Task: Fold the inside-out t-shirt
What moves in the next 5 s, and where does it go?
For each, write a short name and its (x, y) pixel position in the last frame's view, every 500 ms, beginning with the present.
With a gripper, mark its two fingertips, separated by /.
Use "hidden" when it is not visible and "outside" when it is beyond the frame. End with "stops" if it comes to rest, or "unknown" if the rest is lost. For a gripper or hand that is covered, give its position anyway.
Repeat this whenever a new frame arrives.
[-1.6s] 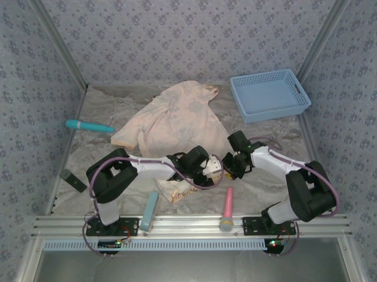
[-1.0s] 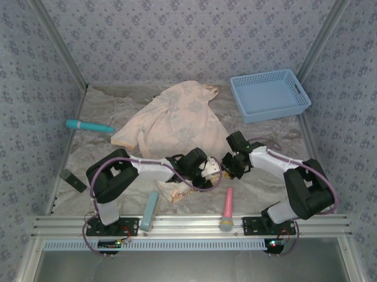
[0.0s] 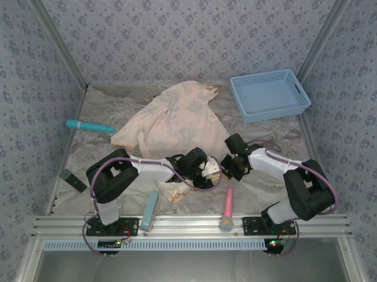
peach patterned t-shirt: (178, 133) (179, 134) (179, 134) (180, 134) (180, 134) (180, 134) (180, 134) (179, 134) (179, 134) (179, 132) (176, 121)
robot's left gripper: (209, 173)/(213, 184) (211, 173)/(215, 183) (216, 177)/(216, 177) (210, 176)/(212, 182) (211, 176)/(213, 182) (211, 176)/(213, 182) (211, 170)/(215, 181) (213, 165)/(213, 165) (203, 144)/(203, 144) (198, 138)/(199, 138) (159, 98)/(159, 98)
robot's right gripper: (223, 174)/(223, 175) (224, 173)/(224, 173) (226, 173)/(226, 173) (227, 167)/(233, 174) (228, 168)/(232, 173) (228, 167)/(231, 170) (229, 162)/(229, 162) (229, 156)/(229, 157) (204, 168)/(212, 167) (193, 169)/(199, 165) (217, 131)/(218, 131)

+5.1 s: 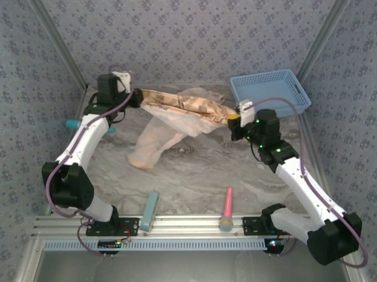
peach patterned t-shirt: (176, 119) (183, 129) (191, 138) (191, 137) (191, 133) (193, 146) (194, 159) (194, 164) (191, 160) (189, 157) (189, 156)
robot's left gripper: (143, 94)/(143, 94) (150, 140)/(157, 139) (185, 132)/(191, 138) (185, 141)/(187, 144) (187, 124)/(187, 124) (184, 143)/(187, 145) (188, 144)/(193, 149) (190, 152)/(196, 156) (162, 132)/(162, 132) (172, 141)/(181, 144) (194, 146)/(195, 146)
robot's right gripper: (228, 119)/(228, 119) (229, 153)/(233, 151) (208, 151)/(217, 146) (212, 148)/(212, 148) (218, 134)/(218, 134) (233, 143)/(233, 143) (227, 146)/(235, 147) (209, 166)/(214, 166) (214, 143)/(214, 143) (212, 156)/(213, 155) (213, 148)/(214, 148)

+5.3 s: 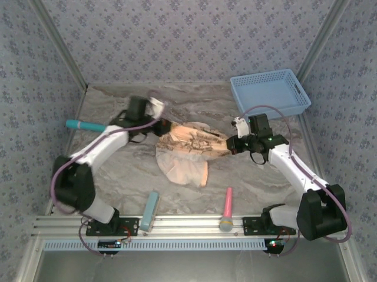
peach patterned t-shirt: (190, 150) (202, 147) (205, 149) (202, 143) (192, 137) (182, 140) (179, 140) (178, 141) (179, 141) (180, 142) (183, 144)
robot's left gripper: (173, 127)/(173, 127) (151, 154)/(157, 152) (191, 133)/(200, 137) (193, 137)/(193, 137) (165, 115)/(165, 115) (159, 156)/(165, 155) (151, 139)/(162, 135) (153, 144)/(164, 140) (158, 151)/(170, 148) (162, 148)/(162, 147) (157, 134)/(158, 134)
robot's right gripper: (227, 144)/(227, 144) (230, 154)/(234, 154) (224, 142)/(232, 140) (223, 149)/(223, 149) (229, 120)/(229, 119) (204, 141)/(210, 138) (183, 140)/(186, 138) (185, 161)/(185, 161) (183, 140)/(189, 134) (181, 146)/(181, 145) (217, 135)/(217, 135)

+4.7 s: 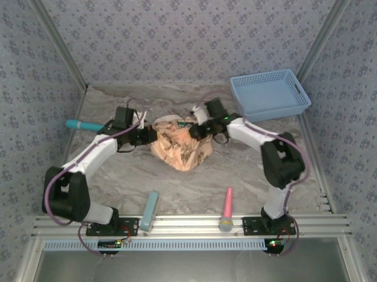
peach patterned t-shirt: (181, 142) (185, 146) (188, 150) (188, 150) (189, 143) (188, 149) (188, 149) (192, 152) (196, 155) stops
robot's left gripper: (158, 137)/(158, 137) (153, 155)/(160, 153) (172, 139)/(181, 142) (173, 145)/(179, 147) (174, 136)/(174, 136) (178, 150)/(178, 150) (178, 147)/(178, 147) (168, 137)/(174, 137) (180, 151)/(187, 151) (179, 153)/(182, 152) (162, 129)/(162, 129)
robot's right gripper: (189, 134)/(189, 134) (217, 153)/(222, 153) (195, 151)/(200, 146) (198, 148)/(199, 148) (217, 139)/(221, 137) (192, 157)/(196, 148) (200, 145)/(200, 145) (201, 149)/(201, 147) (204, 160)/(204, 150) (198, 156)/(198, 156) (213, 130)/(213, 130)

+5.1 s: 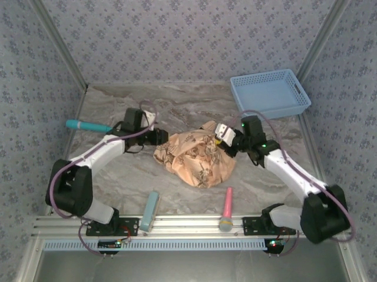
peach patterned t-shirt: (197, 156) (199, 156) (199, 156) (190, 144) (193, 150) stops
robot's left gripper: (165, 137)/(170, 137) (194, 148)/(200, 150) (193, 147)/(195, 147) (168, 111)/(170, 111) (165, 137)/(172, 137) (183, 155)/(192, 158) (194, 156)/(198, 157) (189, 146)/(191, 147) (178, 158)/(188, 162) (185, 162)/(195, 166) (187, 165)/(194, 169)
robot's right gripper: (216, 141)/(217, 140) (213, 148)/(217, 134) (209, 153)/(209, 153) (218, 133)/(218, 133) (220, 150)/(225, 144) (219, 148)/(233, 142) (230, 149)/(233, 148) (226, 144)/(237, 141) (211, 155)/(221, 146) (218, 151)/(228, 145) (216, 148)/(226, 143)

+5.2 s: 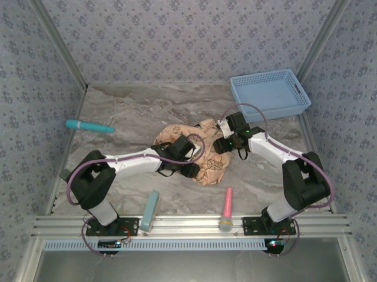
peach patterned t-shirt: (195, 150) (195, 150) (195, 150) (195, 150) (195, 150) (195, 150) (195, 150) (194, 146) (192, 123) (196, 145) (196, 143)
robot's left gripper: (188, 166)/(196, 171) (189, 166)/(189, 166) (188, 154)/(188, 154) (182, 155)/(191, 159) (191, 168)/(197, 171) (193, 168)/(197, 169) (186, 170)/(194, 173) (191, 163)/(192, 164) (177, 97)/(177, 97) (178, 158)/(178, 158) (183, 131)/(185, 131)
robot's right gripper: (217, 147)/(227, 143) (217, 147)/(228, 142) (215, 143)/(218, 141) (215, 142)/(215, 142) (214, 146)/(215, 146) (215, 145)/(216, 145) (215, 147)/(215, 147) (217, 145)/(217, 145) (232, 91)/(232, 91) (218, 143)/(218, 143) (227, 126)/(228, 126)

